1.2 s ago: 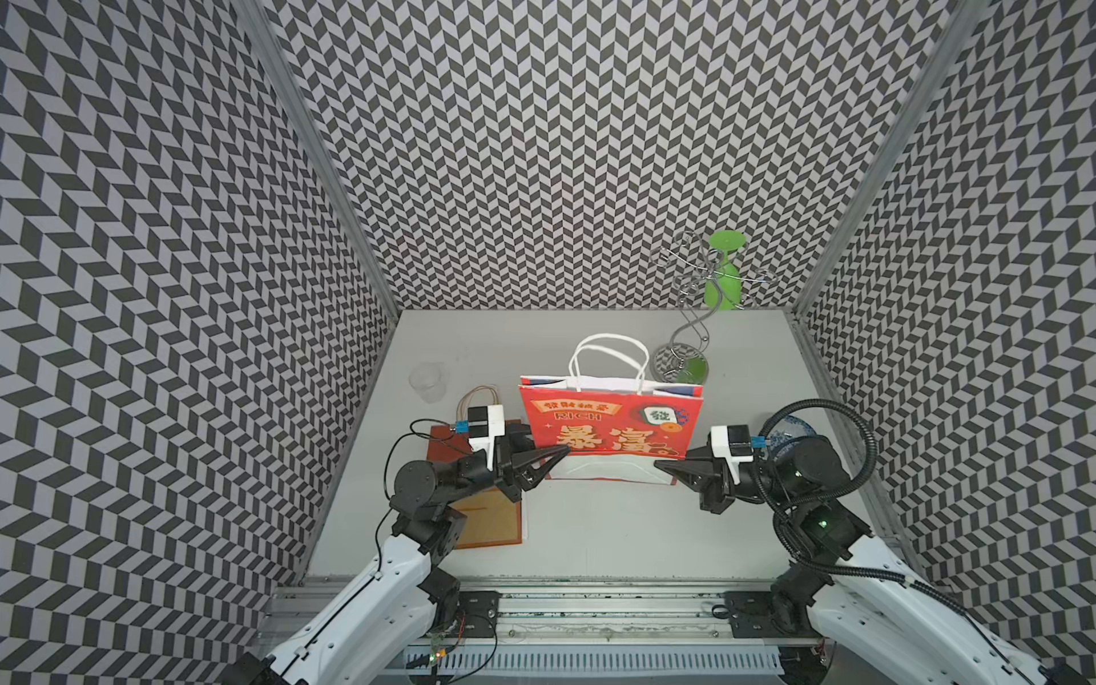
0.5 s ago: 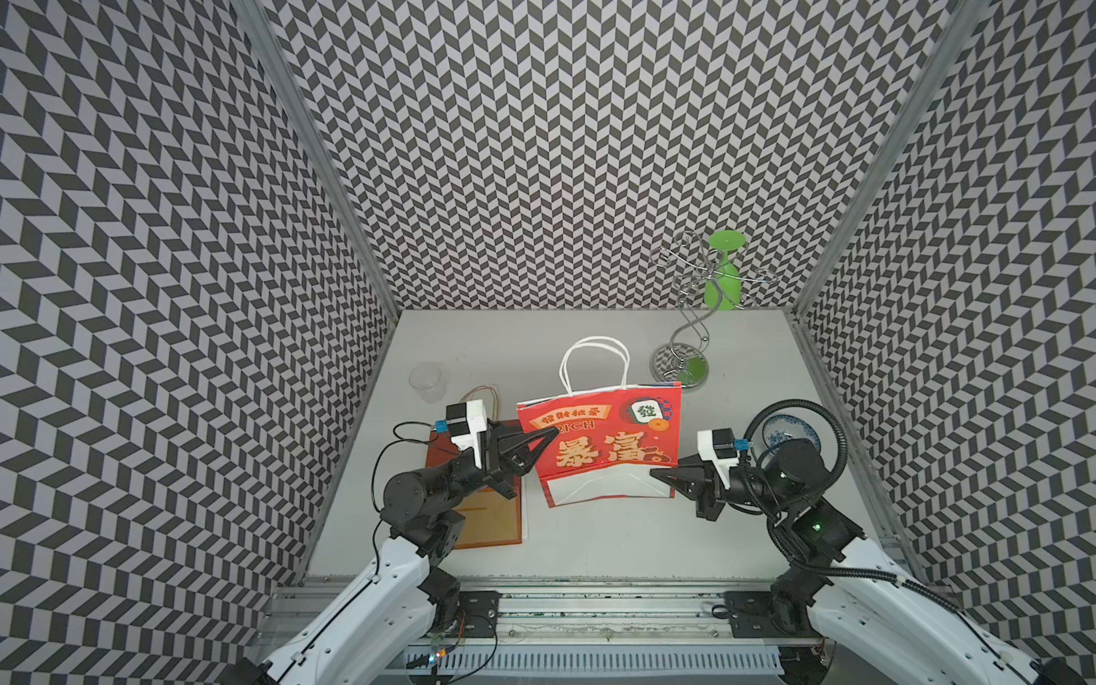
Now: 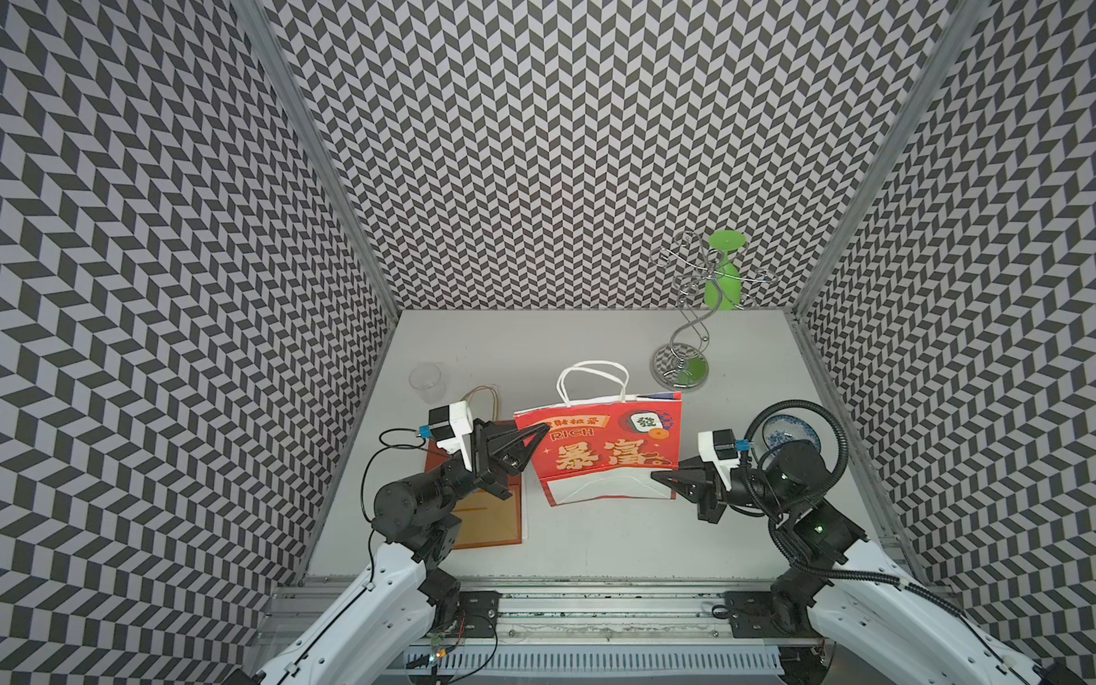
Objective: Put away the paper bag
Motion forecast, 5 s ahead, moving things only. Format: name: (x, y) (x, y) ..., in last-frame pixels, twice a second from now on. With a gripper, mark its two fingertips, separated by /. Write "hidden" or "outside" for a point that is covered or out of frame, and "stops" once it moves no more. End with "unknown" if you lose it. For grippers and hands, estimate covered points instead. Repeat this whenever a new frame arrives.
red paper bag with white handles: (601, 447) (597, 447) (567, 422) (483, 435) (461, 477) (471, 473) (479, 478) stops
left gripper: (548, 425)/(550, 428) (527, 396)/(535, 437) (425, 371)/(465, 384) (372, 391)/(428, 377) (362, 405)/(416, 384) (381, 408)/(434, 386) (400, 405)/(450, 388) (421, 395)/(466, 393) (428, 392)/(466, 397) (438, 387)/(478, 390) (445, 394)/(486, 396)
right gripper: (651, 476)/(651, 473) (649, 480)/(649, 477) (607, 468)/(607, 464) (521, 475)/(521, 472) (488, 504)/(488, 501) (499, 499)/(501, 495) (537, 474)/(555, 467) (661, 390)/(696, 395) (716, 387)/(750, 389) (719, 394)/(759, 394) (719, 392)/(759, 394)

